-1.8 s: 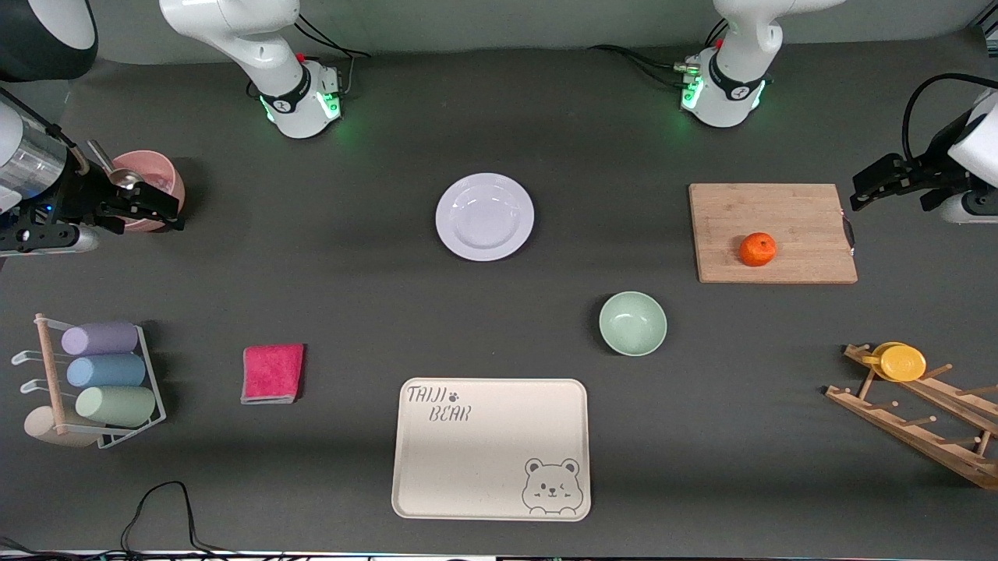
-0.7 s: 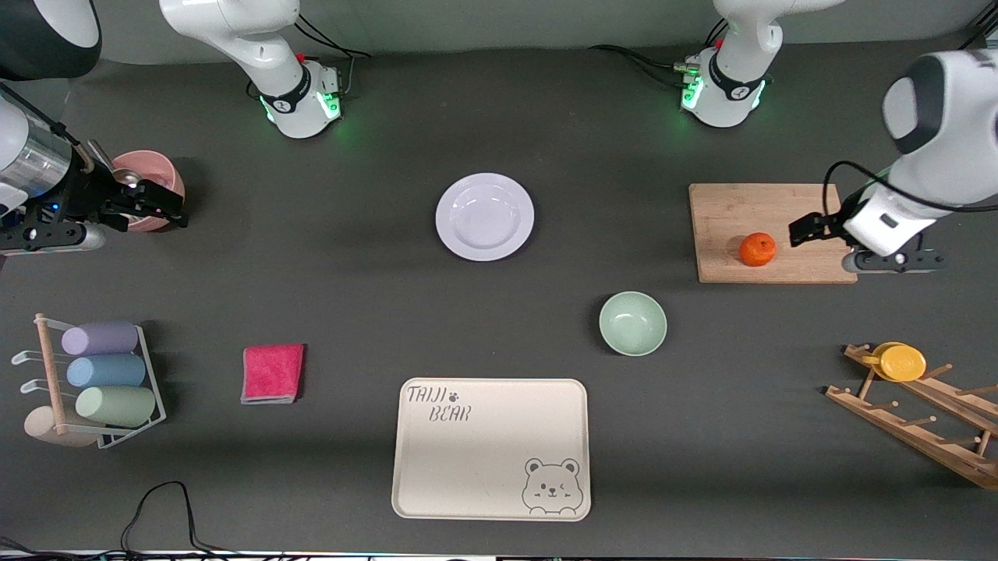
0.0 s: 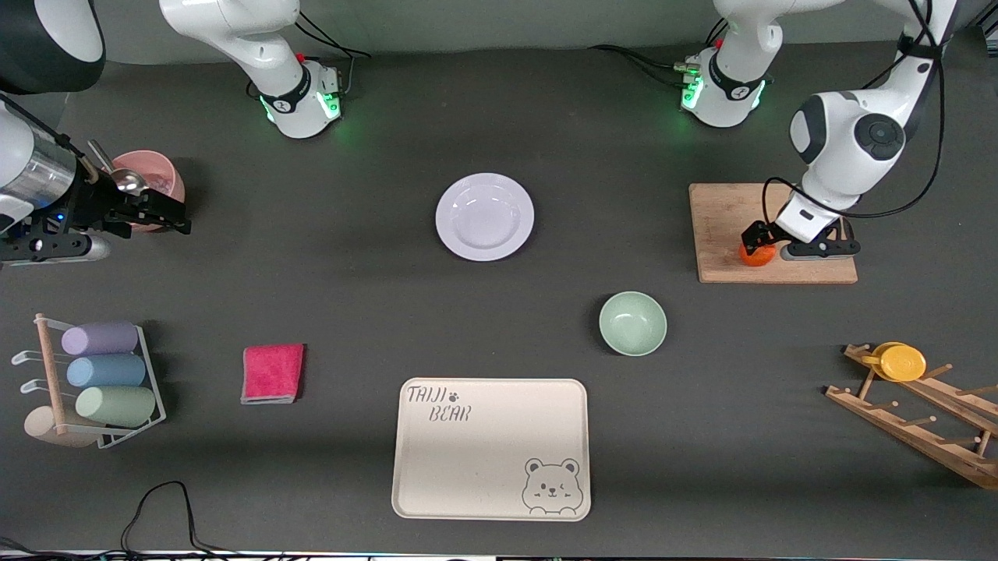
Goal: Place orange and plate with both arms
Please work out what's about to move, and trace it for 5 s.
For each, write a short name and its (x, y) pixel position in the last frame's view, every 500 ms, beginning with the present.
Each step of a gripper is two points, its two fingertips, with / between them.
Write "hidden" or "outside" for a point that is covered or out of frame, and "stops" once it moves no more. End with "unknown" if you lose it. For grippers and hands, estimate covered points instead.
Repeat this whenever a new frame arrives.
orange: (758, 249) (760, 250) (762, 251) (756, 236) (746, 211) (667, 206) (582, 204) (497, 201) (487, 208) (487, 215) hidden
robot's left gripper: (749, 252)/(791, 250) (745, 255)/(784, 252) (749, 256)/(777, 254) (752, 251)/(782, 250) (729, 210)/(766, 214) (604, 180)/(641, 179) (509, 190)/(540, 184) (473, 204)/(501, 196) (470, 213)/(495, 204) (469, 221)/(498, 210) (480, 242)/(519, 226)
robot's right gripper: (133, 232)/(187, 229) (157, 242)/(205, 239) (182, 248)/(220, 247) (223, 272)/(254, 275) (263, 283)/(286, 290) (304, 295)/(319, 309) (333, 298)/(335, 316) (337, 282)/(334, 285) (354, 258)/(344, 253) (372, 240)/(361, 231) (390, 235)/(381, 222)

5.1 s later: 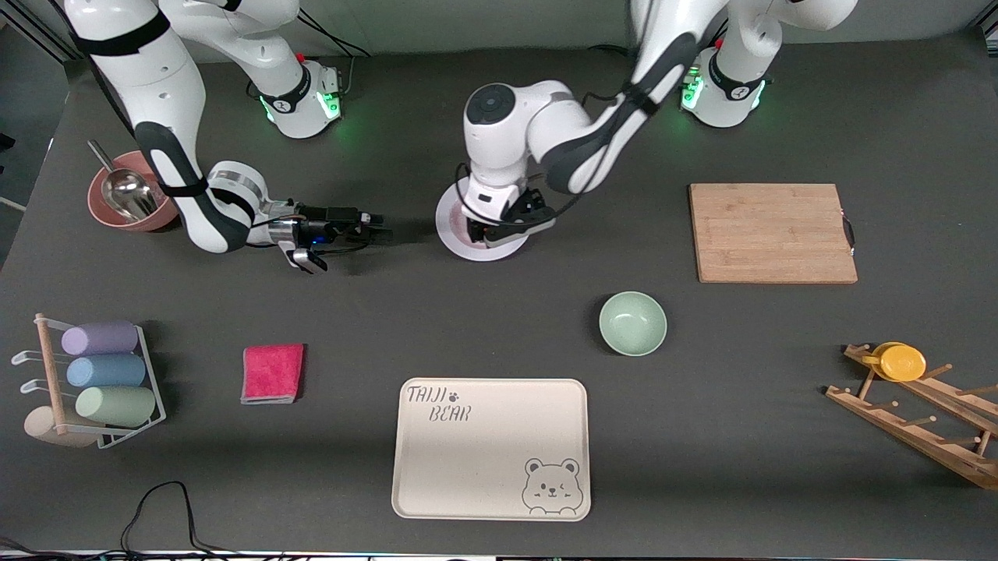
orange: hidden hidden (487, 215) (487, 215) (487, 215) (487, 215) (488, 210) (488, 213) (487, 223) (475, 262) (459, 313)
pale lavender plate: (485, 217) (485, 217) (485, 217) (485, 217) (485, 217) (485, 217) (486, 215) (486, 219) (484, 230) (472, 268) (457, 317)
robot's left gripper: (486, 243)/(526, 227) (608, 248)/(662, 239) (805, 244)/(868, 243) (843, 223)/(908, 224) (845, 221)/(910, 222) (855, 210)/(919, 209) (862, 211)/(927, 209) (856, 217)/(922, 217) stops
robot's right gripper: (392, 234)/(384, 221) (417, 228)/(411, 213) (428, 230)/(427, 211) (434, 231)/(433, 212) (444, 229)/(444, 210) (446, 229)/(447, 216) (448, 226)/(449, 225) (448, 228)/(448, 227) (446, 238)/(446, 238) (428, 274)/(428, 274) (406, 329)/(406, 329)

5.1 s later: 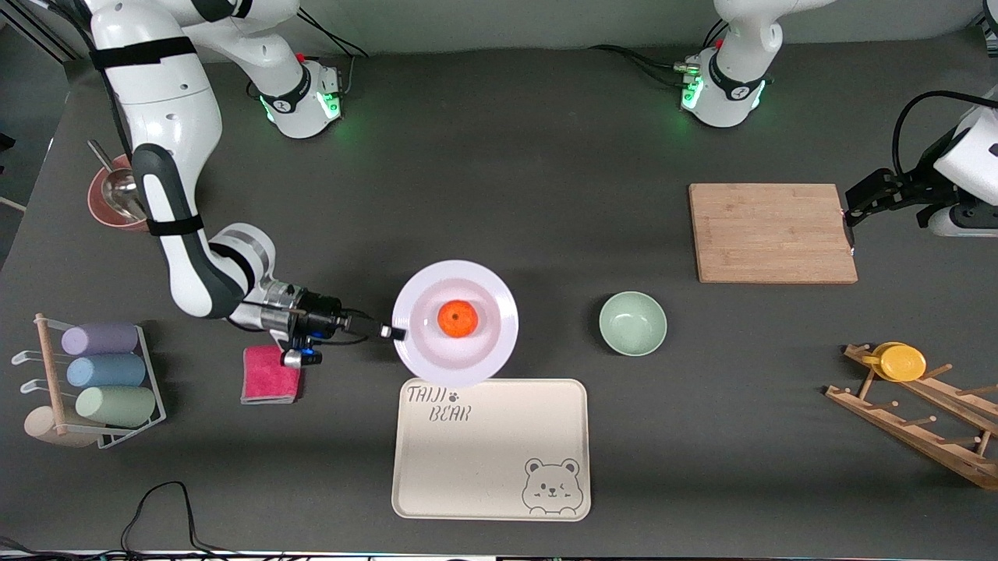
orange: (457, 318) (467, 393) (479, 445) (489, 450) stops
pale lavender plate: (455, 323) (465, 389) (475, 436) (486, 440) stops
robot's right gripper: (406, 336)/(406, 336) (411, 411)/(411, 411) (428, 444)/(428, 444) (439, 444)/(439, 444) (445, 442)/(445, 442) (437, 447)/(440, 447) (394, 453)/(406, 448) (316, 416)/(343, 406) (227, 343)/(269, 333) (170, 284)/(225, 278) (133, 266)/(190, 262)

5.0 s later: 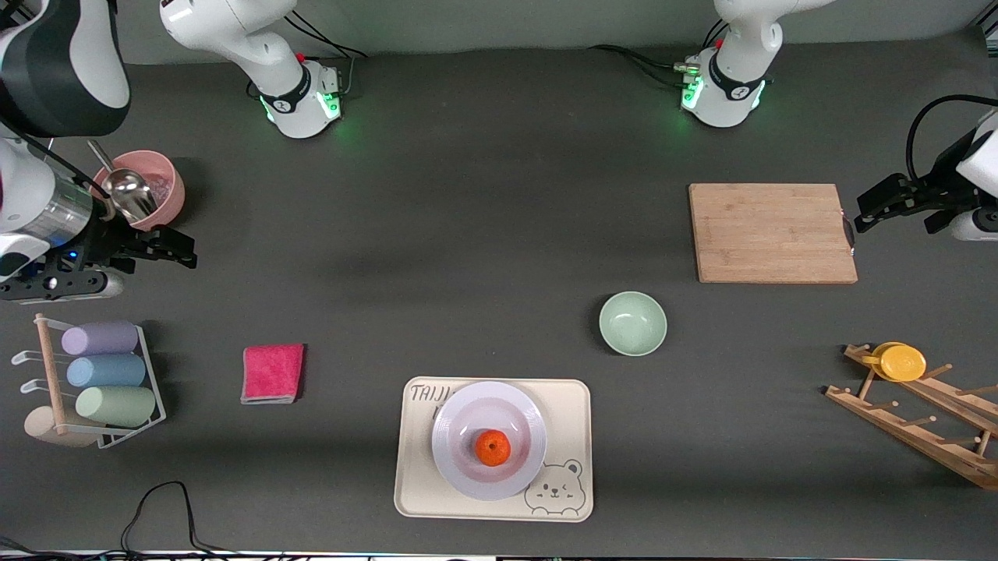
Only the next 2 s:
robot's left gripper: (861, 227)/(926, 227) (861, 227)/(926, 227) (861, 226)/(925, 227) (865, 223)/(931, 224) (885, 199)/(954, 197)
robot's right gripper: (135, 267)/(191, 263) (112, 266)/(171, 263) (98, 255)/(155, 253) (134, 223)/(187, 217) (142, 217)/(196, 210)

